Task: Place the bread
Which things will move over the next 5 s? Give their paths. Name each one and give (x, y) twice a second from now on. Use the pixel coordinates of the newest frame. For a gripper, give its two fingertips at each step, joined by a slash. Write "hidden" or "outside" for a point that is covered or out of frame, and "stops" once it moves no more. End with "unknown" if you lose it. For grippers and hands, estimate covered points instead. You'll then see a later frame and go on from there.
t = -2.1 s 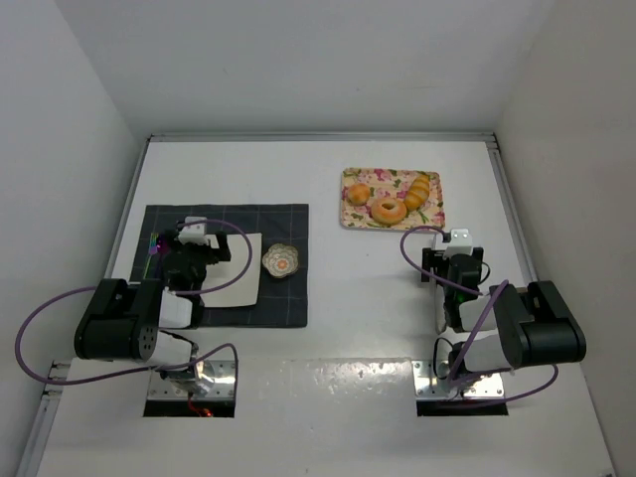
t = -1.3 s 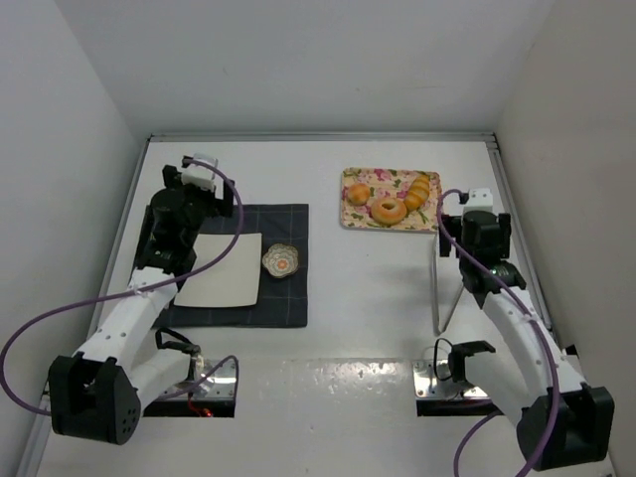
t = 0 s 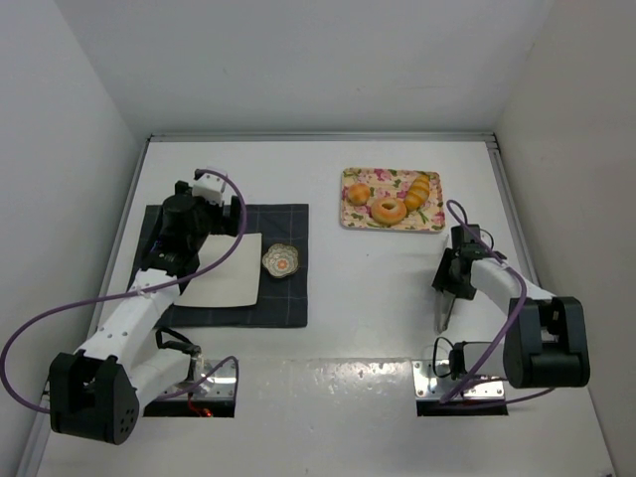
metal tongs: (449, 281) (458, 253) (438, 232) (415, 212) (412, 217) (408, 219) (394, 198) (281, 220) (255, 251) (261, 240) (311, 223)
bagel: (389, 211) (389, 211) (389, 211) (389, 211) (389, 210) (383, 201) (363, 171) (231, 210) (209, 262) (209, 271) (210, 271)
robot's left gripper: (202, 199)/(238, 209) (205, 199)/(240, 211) (206, 202)/(241, 214) (206, 205)/(241, 216) (206, 207)/(240, 219) (205, 208)/(239, 220) (173, 206)/(211, 211) (128, 248)/(167, 240) (125, 253)/(164, 243) (133, 248)/(171, 240) (142, 243)/(180, 239)
robot's right gripper: (440, 289)/(456, 295) (453, 256)/(470, 260) (424, 226)/(439, 228) (412, 216)/(428, 218) (408, 225)/(424, 228) (411, 233)/(416, 234) (400, 208)/(406, 208) (273, 224)/(277, 221) (257, 262)/(261, 257) (251, 256)/(260, 244) (322, 198)/(335, 192)

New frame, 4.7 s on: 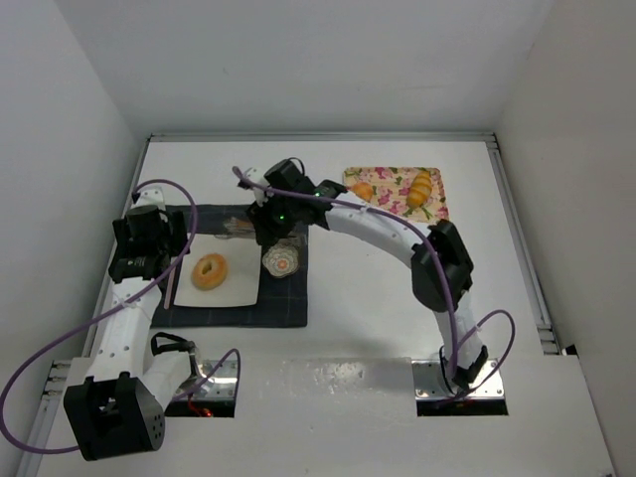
metal tongs: (264, 233) (343, 217) (381, 215) (378, 215) (343, 224) (281, 257) (280, 261) (344, 204) (412, 202) (420, 208) (416, 201)
small round bun: (361, 193) (361, 193) (362, 193) (361, 189) (315, 202) (235, 244) (239, 259) stops
robot's left gripper: (136, 247)/(175, 240) (147, 240)/(185, 238) (150, 237)/(188, 236) (151, 235)/(189, 234) (146, 237)/(184, 235) (140, 244)/(178, 240) (140, 245)/(178, 241) (141, 245)/(179, 241) (158, 237)/(194, 241) (181, 224)/(213, 238) (181, 224)/(213, 238)
robot's right gripper: (260, 239)/(268, 230) (365, 201)/(380, 197) (380, 228)/(397, 223) (372, 225)/(388, 220) (362, 205)/(368, 202) (284, 263)/(287, 258) (281, 272)/(290, 256) (325, 210)/(342, 201) (413, 218)/(433, 220) (412, 226)/(432, 229) (404, 212)/(424, 217)

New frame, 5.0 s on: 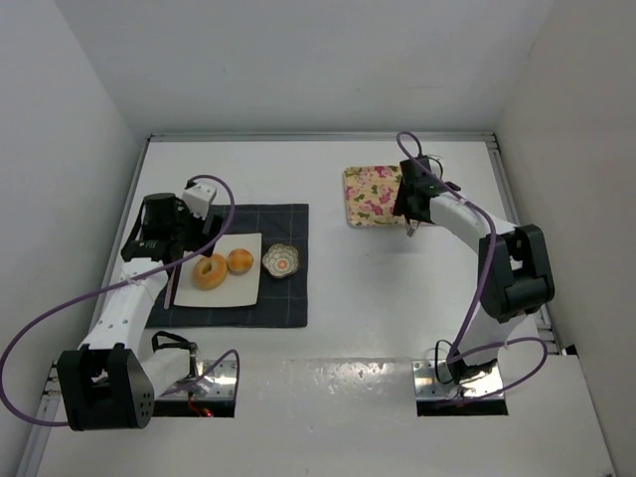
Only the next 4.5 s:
metal tongs: (416, 201) (402, 197) (345, 205) (291, 293) (285, 294) (281, 282) (309, 261) (370, 278) (402, 293) (404, 294)
striped croissant: hidden hidden (312, 171) (232, 297) (230, 297) (231, 289) stops
robot's left gripper: (181, 224)/(213, 238) (179, 225)/(212, 238) (151, 234)/(189, 237) (138, 240)/(178, 240) (138, 241)/(178, 241) (138, 241)/(177, 241) (138, 240)/(178, 241) (148, 248)/(186, 251) (147, 255)/(185, 257) (103, 270)/(141, 262)
robot's right gripper: (404, 212)/(424, 217) (410, 214)/(418, 216) (341, 211)/(348, 207) (290, 302)/(292, 295) (289, 298)/(292, 291) (281, 292)/(287, 273) (288, 278)/(295, 257) (382, 295)/(398, 286) (397, 305)/(430, 296) (455, 297)/(495, 308)

